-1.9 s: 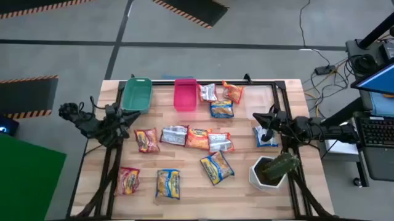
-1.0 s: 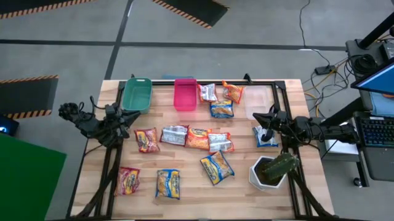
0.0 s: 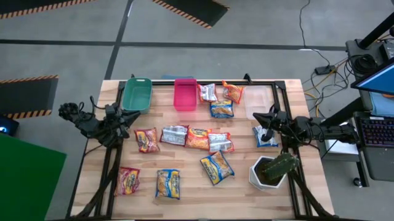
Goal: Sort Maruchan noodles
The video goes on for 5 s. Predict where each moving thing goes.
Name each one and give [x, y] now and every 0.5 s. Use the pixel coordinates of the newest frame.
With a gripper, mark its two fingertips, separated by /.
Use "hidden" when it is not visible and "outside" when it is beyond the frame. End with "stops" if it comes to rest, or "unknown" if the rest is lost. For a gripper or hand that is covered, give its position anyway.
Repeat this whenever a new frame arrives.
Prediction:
robot's left gripper: [140, 112]/[141, 113] [140, 112]/[141, 113] [139, 109]/[139, 110] [118, 88]/[118, 89] [124, 79]/[125, 80] [160, 81]/[161, 82] [191, 96]/[191, 97] [200, 119]/[201, 120] [200, 123]/[201, 124] [183, 98]/[184, 100] [167, 87]/[168, 89]
robot's right gripper: [250, 116]/[250, 116] [257, 101]/[257, 101] [262, 73]/[262, 73] [254, 66]/[254, 66] [238, 67]/[238, 67] [220, 73]/[220, 73] [216, 99]/[216, 99] [234, 119]/[234, 119] [220, 103]/[220, 103] [203, 98]/[207, 95] [205, 101]/[209, 94]

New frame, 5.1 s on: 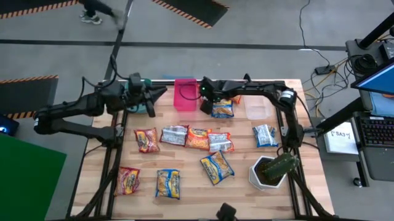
orange and white noodle packet: hidden [208, 93] [210, 90] [219, 83] [237, 78] [248, 87] [257, 95] [260, 101] [262, 106] [263, 110] [262, 110]
robot's left gripper: [166, 86]/[167, 87] [166, 85]/[167, 86] [166, 83]/[167, 84] [165, 80]/[166, 81] [165, 80]/[166, 81] [165, 80]/[166, 81] [166, 80]/[167, 82] [166, 81]/[167, 82] [166, 79]/[167, 80] stops
robot's right gripper: [206, 102]/[210, 95] [208, 99]/[210, 96] [209, 93]/[209, 93] [224, 81]/[224, 81] [241, 75]/[241, 75] [252, 91]/[252, 91] [261, 96]/[261, 96] [264, 100]/[264, 100] [268, 108]/[268, 108] [264, 110]/[265, 108] [267, 112]/[269, 109]

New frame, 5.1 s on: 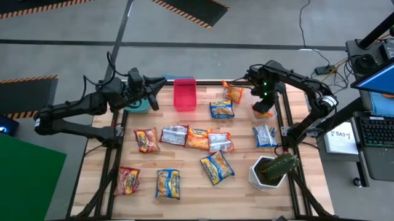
dark red and white noodle packet: [174, 135] [174, 135] [174, 135] [174, 135] [174, 135] [174, 134] [185, 124] stops
robot's left gripper: [166, 78]/[167, 79] [173, 88]/[174, 89] [179, 112]/[180, 114] [175, 123]/[176, 128] [173, 125]/[175, 130] [175, 129]/[175, 129] [183, 104]/[183, 104] [182, 113]/[182, 114] [183, 124]/[184, 132] stops
robot's right gripper: [266, 111]/[269, 108] [250, 92]/[255, 90] [234, 90]/[238, 87] [233, 91]/[237, 88] [234, 90]/[238, 88] [232, 89]/[236, 86] stops

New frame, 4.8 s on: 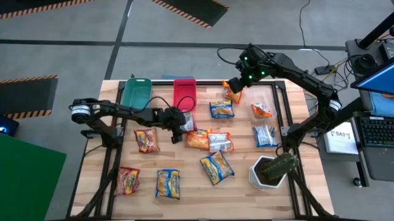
dark red and white noodle packet: [185, 123] [184, 123] [185, 125] [190, 114] [189, 94] [188, 97] [187, 101] [186, 101] stops
robot's left gripper: [184, 124]/[185, 131] [181, 125]/[183, 131] [183, 131]/[183, 131] [187, 117]/[187, 117] [186, 88]/[186, 89] [186, 98]/[186, 98] stops

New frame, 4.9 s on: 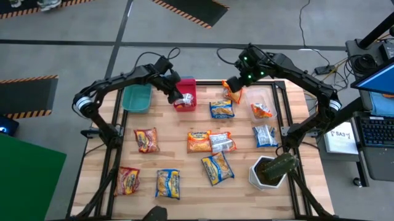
blue noodle packet: [222, 109] [222, 109] [222, 109] [222, 109] [222, 109] [220, 109] [220, 110] [219, 111] [215, 117] [213, 120] [212, 119]
robot's left gripper: [183, 97]/[183, 98] [185, 98]/[185, 99] [181, 94]/[181, 95] [177, 89]/[177, 90] [178, 87]/[178, 88] [180, 82]/[180, 83] [181, 81]/[181, 82] [184, 88]/[184, 90] [182, 95]/[182, 96] [187, 112]/[187, 113] [189, 114]/[189, 115]
robot's right gripper: [230, 87]/[234, 84] [219, 88]/[224, 86] [214, 108]/[219, 105] [218, 110]/[223, 107] [220, 111]/[221, 110] [220, 101]/[220, 101] [221, 95]/[221, 95] [225, 107]/[225, 107] [204, 124]/[204, 124] [213, 111]/[213, 111] [213, 110]/[219, 107]

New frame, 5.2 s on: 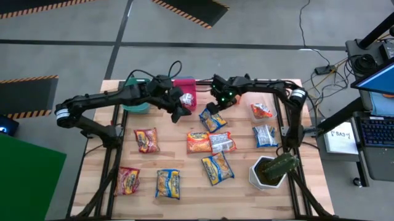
blue noodle packet: [212, 119] [210, 120] [208, 122] [207, 117] [207, 104] [211, 99] [211, 100] [209, 100] [195, 97] [162, 91] [137, 87]
robot's left gripper: [191, 113]/[191, 114] [192, 111]/[193, 112] [196, 106]/[197, 107] [198, 102]/[198, 103] [197, 94]/[199, 98] [202, 95]/[204, 101] [206, 94]/[208, 100] [207, 96]/[207, 96] [199, 90]/[199, 91] [149, 71]/[149, 71] [140, 80]/[140, 80]
robot's right gripper: [211, 114]/[218, 110] [205, 120]/[211, 116] [207, 120]/[208, 119] [206, 112]/[206, 112] [210, 98]/[210, 98] [212, 97]/[212, 97] [209, 95]/[209, 95] [209, 95]/[209, 95] [208, 92]/[210, 86] [209, 85]/[213, 78] [209, 85]/[213, 78]

